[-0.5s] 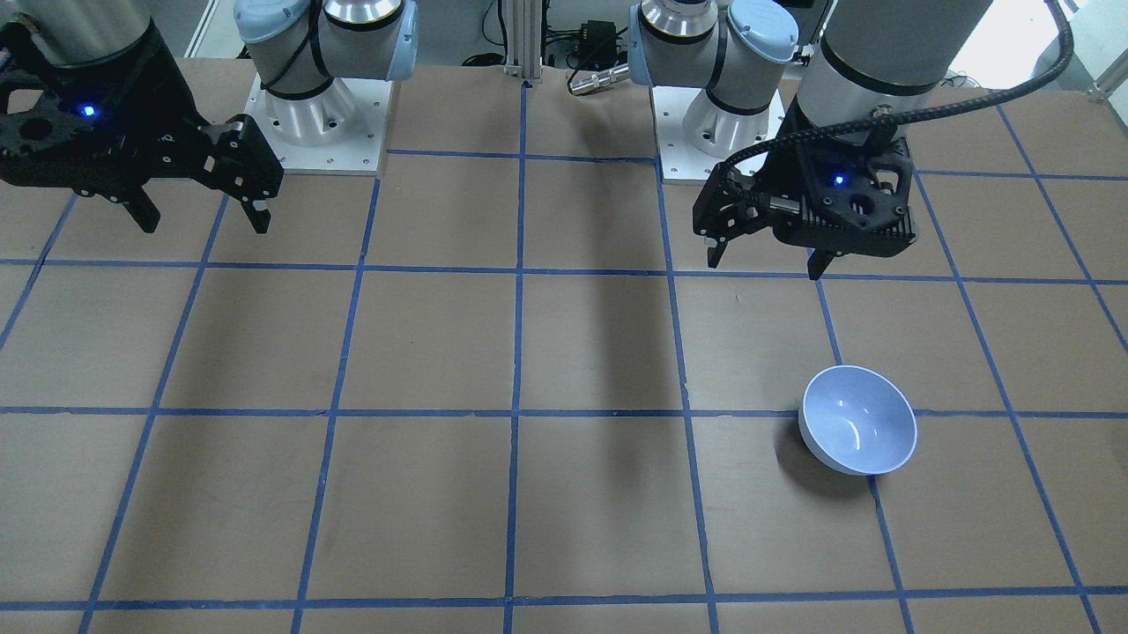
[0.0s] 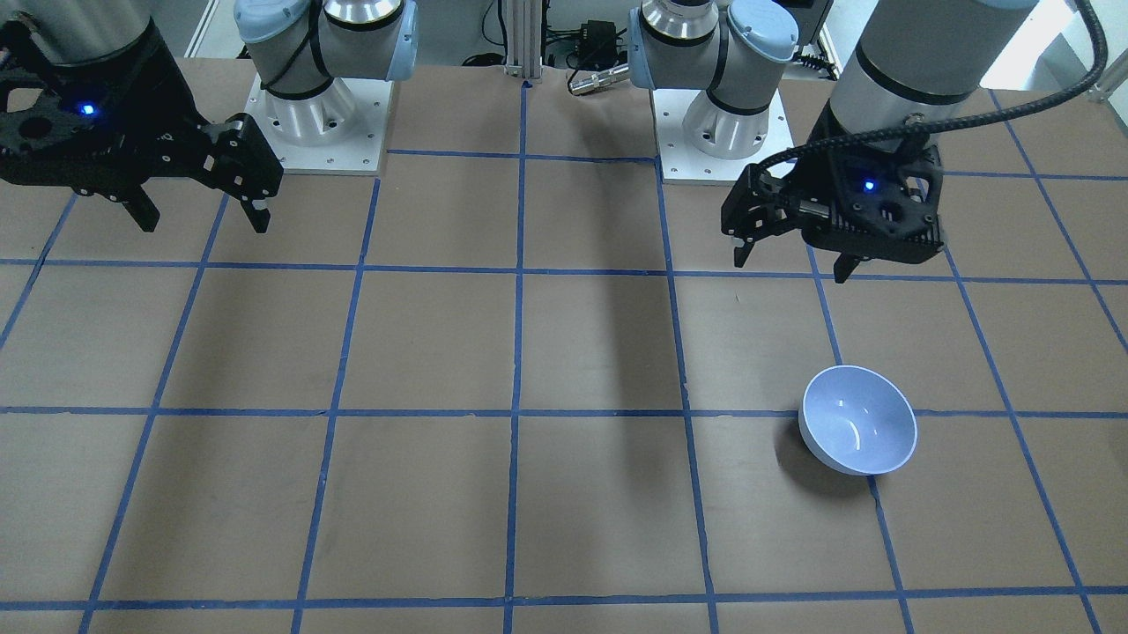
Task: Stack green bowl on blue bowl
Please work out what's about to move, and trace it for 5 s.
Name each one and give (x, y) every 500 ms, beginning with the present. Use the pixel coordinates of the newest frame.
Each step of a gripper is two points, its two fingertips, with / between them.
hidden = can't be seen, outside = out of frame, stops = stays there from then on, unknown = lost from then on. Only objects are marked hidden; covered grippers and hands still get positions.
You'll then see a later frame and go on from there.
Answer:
robot's left gripper: (833, 275)/(743, 261) (995, 286)/(911, 262) outside/(1071, 291) outside outside outside outside outside outside (1075, 381)/(1073, 378) (924, 372)/(923, 370)

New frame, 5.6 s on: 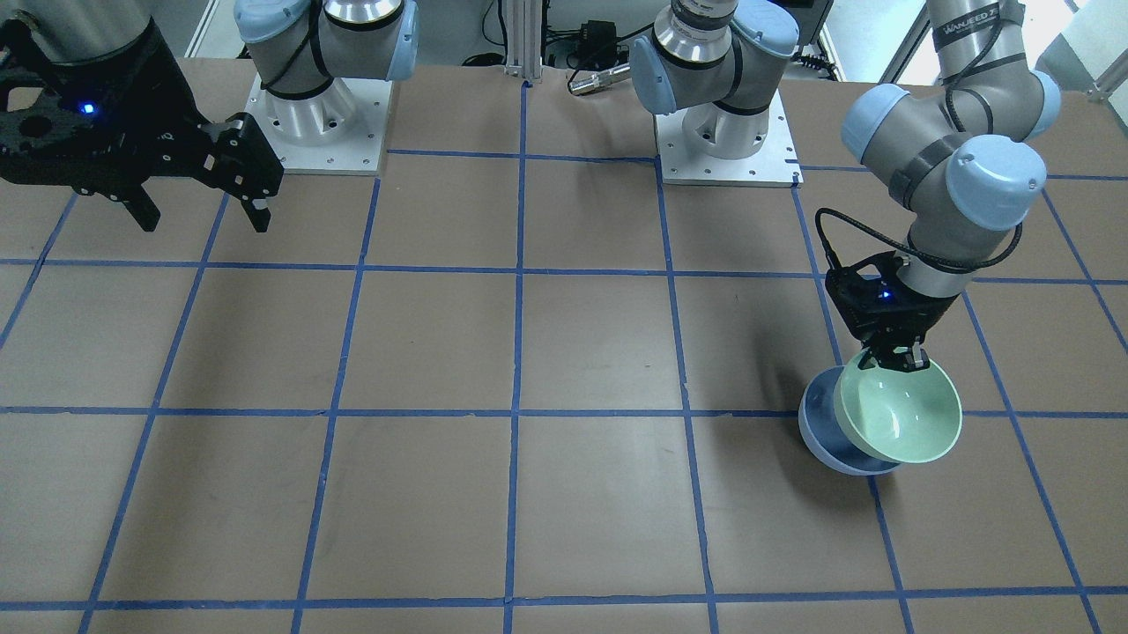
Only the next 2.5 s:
green bowl: (899, 407) (887, 409) (874, 412) stops
robot's left gripper: (863, 364)/(861, 361) (852, 373)/(843, 357) (906, 356)/(866, 305) (930, 258)/(867, 204) (869, 220)/(790, 193) (789, 223)/(706, 217)

